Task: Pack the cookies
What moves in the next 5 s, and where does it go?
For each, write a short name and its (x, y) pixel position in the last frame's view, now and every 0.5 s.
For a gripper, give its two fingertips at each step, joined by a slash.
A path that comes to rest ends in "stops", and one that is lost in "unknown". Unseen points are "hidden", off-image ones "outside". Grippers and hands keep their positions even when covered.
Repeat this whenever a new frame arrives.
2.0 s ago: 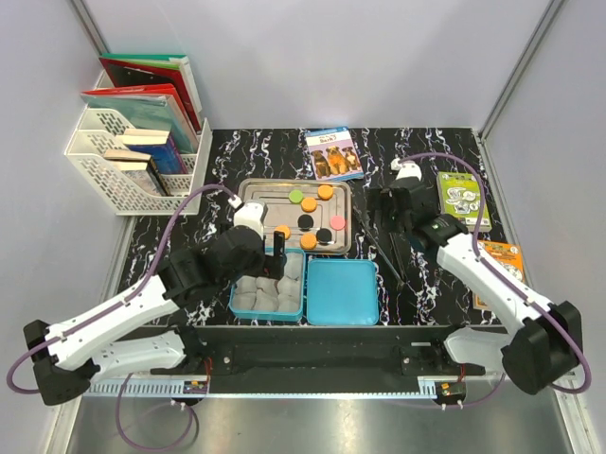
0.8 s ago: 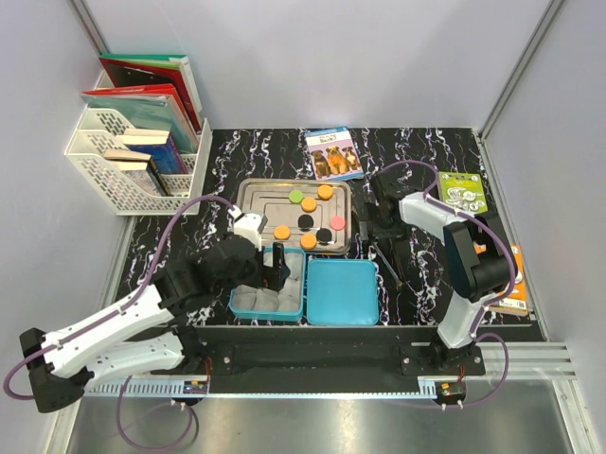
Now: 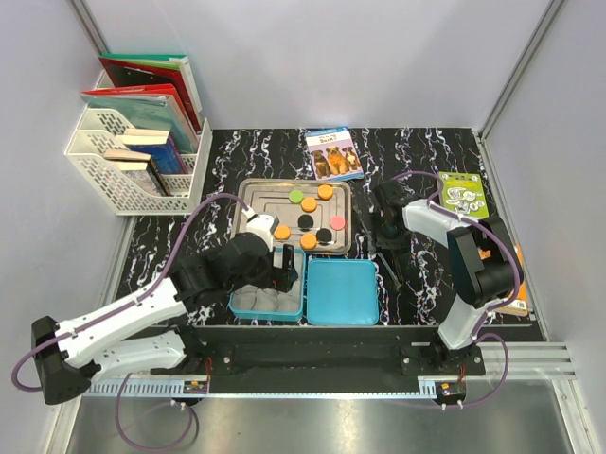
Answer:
metal tongs: (383, 248) (383, 250) (383, 250) (381, 244) (365, 197) (365, 203) (359, 220) (354, 232) (345, 230) (343, 252) (344, 247)
robot's left gripper: (265, 266)/(297, 274) (268, 267)/(299, 276) (269, 267)/(300, 276) (269, 268)/(300, 277) (269, 269)/(301, 276) (269, 264)/(300, 269) (257, 265)/(289, 269) (255, 268)/(286, 272) (253, 271)/(285, 274) stops
robot's right gripper: (374, 253)/(394, 254) (382, 254)/(384, 254) (377, 253)/(387, 254) (386, 254)/(386, 254) (366, 198)/(366, 198) (365, 203)/(365, 203) (358, 229)/(358, 229) (351, 234)/(351, 234) (341, 234)/(349, 232) (342, 260)/(352, 257) (342, 258)/(352, 255)

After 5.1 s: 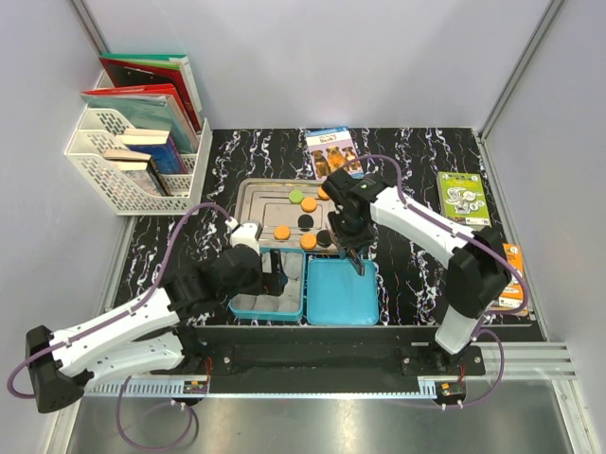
metal tongs: (345, 246) (344, 252) (341, 251) (342, 256) (343, 257) (338, 254) (333, 254) (338, 255) (339, 246) (334, 233) (318, 249)
black cookie: (324, 237) (324, 237) (324, 237) (324, 235) (324, 234) (323, 233) (323, 233) (323, 233) (324, 226) (319, 217) (298, 233)
robot's left gripper: (254, 275)/(286, 278) (255, 276)/(287, 280) (256, 277)/(288, 280) (257, 276)/(289, 280) (258, 279)/(290, 282) (258, 279)/(290, 282) (258, 279)/(290, 282) (259, 279)/(291, 283) (259, 279)/(291, 282) (255, 271)/(288, 273) (209, 251)/(243, 240)
robot's right gripper: (343, 257)/(353, 254) (342, 261)/(353, 259) (337, 258)/(348, 256) (341, 264)/(355, 262) (343, 265)/(356, 262) (334, 259)/(348, 257) (332, 259)/(345, 257) (336, 260)/(347, 258) (341, 258)/(351, 257) (341, 232)/(351, 231) (310, 263)/(320, 260)

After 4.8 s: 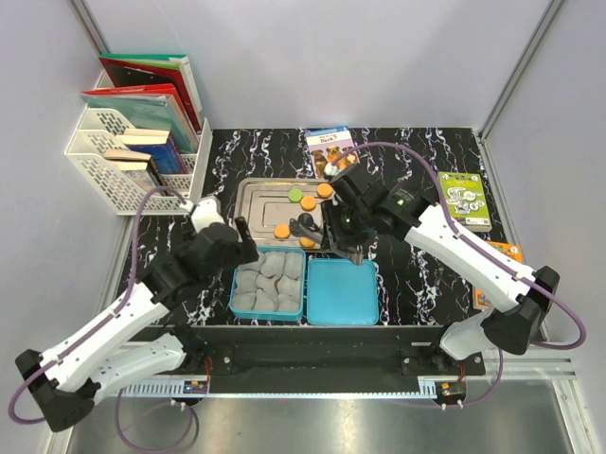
metal tongs: (325, 240) (306, 264) (297, 273) (295, 275) (295, 263) (296, 265) (312, 247) (318, 231) (319, 222) (321, 228) (323, 233)
black cookie: (305, 221) (285, 252) (278, 264) (277, 265) (276, 252) (276, 263) stops
robot's right gripper: (324, 248)/(334, 246) (305, 273)/(315, 269) (298, 281)/(307, 277) (297, 281)/(306, 277) (296, 269)/(305, 265) (295, 271)/(310, 265) (307, 256)/(321, 252) (326, 228)/(340, 226) (319, 224)/(333, 222) (317, 229)/(331, 227) (323, 240)/(332, 239)

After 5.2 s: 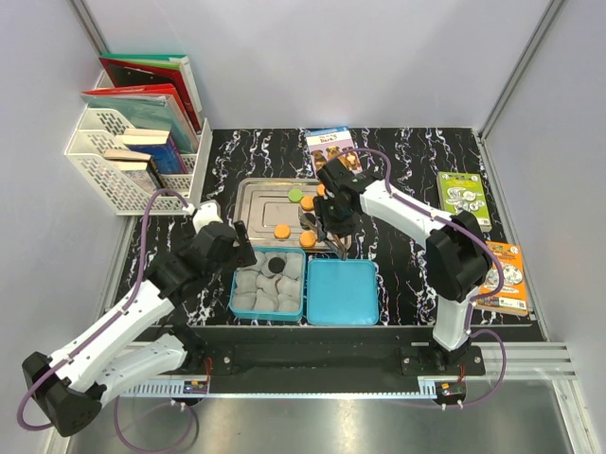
metal tongs: (323, 234) (323, 233) (326, 233) (327, 220) (317, 226) (314, 267) (302, 284) (295, 292) (300, 283) (324, 243) (336, 230)
black cookie: (307, 220) (308, 221) (311, 223) (310, 210) (293, 214) (287, 259) (275, 277) (270, 288) stops
robot's right gripper: (320, 240)/(334, 239) (322, 242)/(334, 241) (325, 244)/(335, 243) (327, 223)/(337, 222) (318, 234)/(327, 232) (313, 275)/(323, 271) (302, 293)/(311, 288) (296, 300)/(309, 293) (296, 298)/(311, 290) (326, 244)/(341, 241) (337, 236)/(352, 234)

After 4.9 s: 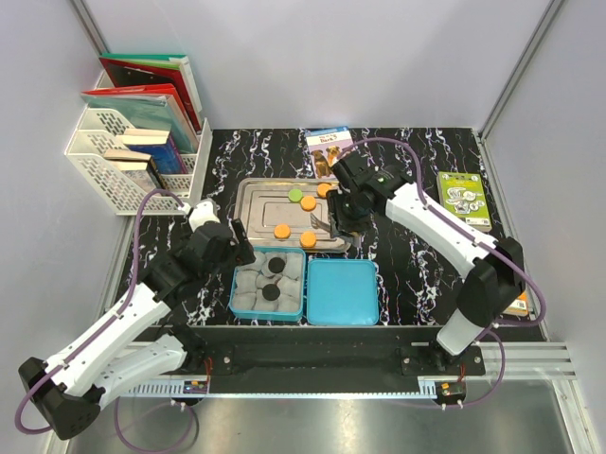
metal tongs: (334, 230) (347, 232) (349, 238) (349, 241) (349, 240) (349, 228) (343, 239) (342, 245) stops
pink cookie: hidden (337, 227) (337, 227) (337, 227) (336, 228) (324, 234) (324, 234) (324, 234) (325, 234) (328, 229) (334, 221)
robot's right gripper: (333, 236)/(348, 234) (345, 236)/(359, 236) (348, 243)/(362, 242) (347, 248)/(360, 247) (349, 249)/(357, 248) (348, 233)/(353, 233) (344, 243)/(353, 242) (340, 250)/(355, 249) (342, 255)/(357, 253) (339, 255)/(353, 253) (342, 256)/(346, 255)

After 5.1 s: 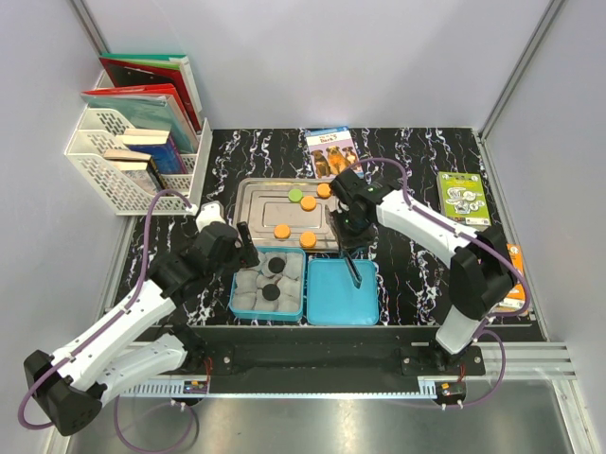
metal tongs: (342, 247) (336, 239) (325, 216) (322, 208) (320, 211) (320, 212) (322, 206) (307, 233) (294, 272) (284, 272) (280, 267)
orange cookie: (308, 202) (308, 202) (308, 202) (308, 202) (307, 201) (306, 198) (304, 191) (280, 216) (263, 258) (257, 264) (255, 265)
robot's left gripper: (223, 260)/(256, 251) (223, 260)/(256, 251) (222, 262)/(255, 253) (223, 262)/(255, 254) (223, 262)/(255, 254) (223, 263)/(255, 255) (223, 264)/(256, 256) (220, 255)/(253, 245) (204, 252)/(236, 239) (197, 254)/(229, 240) (195, 256)/(228, 242)
robot's right gripper: (342, 255)/(346, 255) (337, 249)/(351, 247) (321, 219)/(334, 217) (321, 215)/(334, 214) (317, 216)/(331, 215) (321, 222)/(329, 221) (324, 213)/(332, 211) (308, 252)/(317, 248) (296, 279)/(304, 275) (284, 281)/(292, 276) (277, 274)/(292, 264)

